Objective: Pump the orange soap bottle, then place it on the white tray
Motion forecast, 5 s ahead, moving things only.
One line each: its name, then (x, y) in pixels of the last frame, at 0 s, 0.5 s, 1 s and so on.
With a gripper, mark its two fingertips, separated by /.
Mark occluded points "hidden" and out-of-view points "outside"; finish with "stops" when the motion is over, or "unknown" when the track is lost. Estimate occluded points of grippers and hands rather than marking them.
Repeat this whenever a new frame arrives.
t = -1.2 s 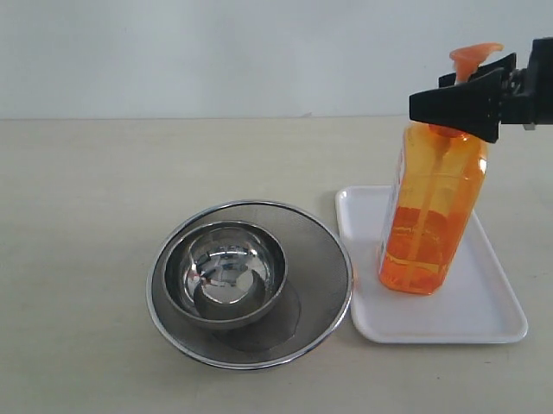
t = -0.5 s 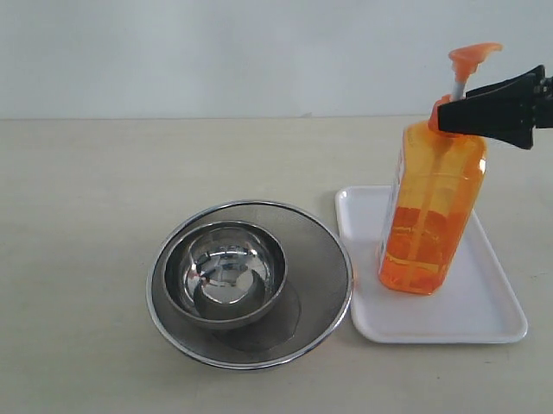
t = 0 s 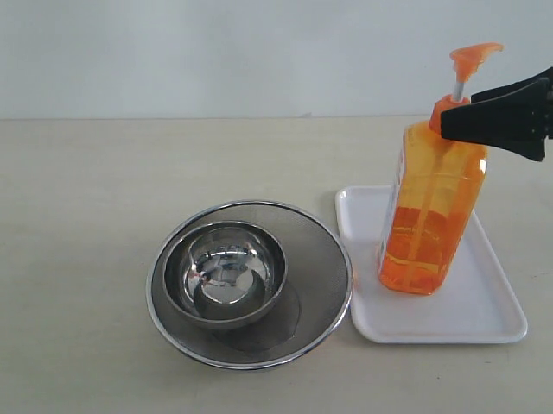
robot's right gripper: (436, 126)/(466, 109) (437, 132)/(470, 111) (436, 143)/(469, 120) (436, 142)/(469, 121) (451, 116)/(506, 109) (526, 217)/outside outside outside outside (551, 298)/outside outside

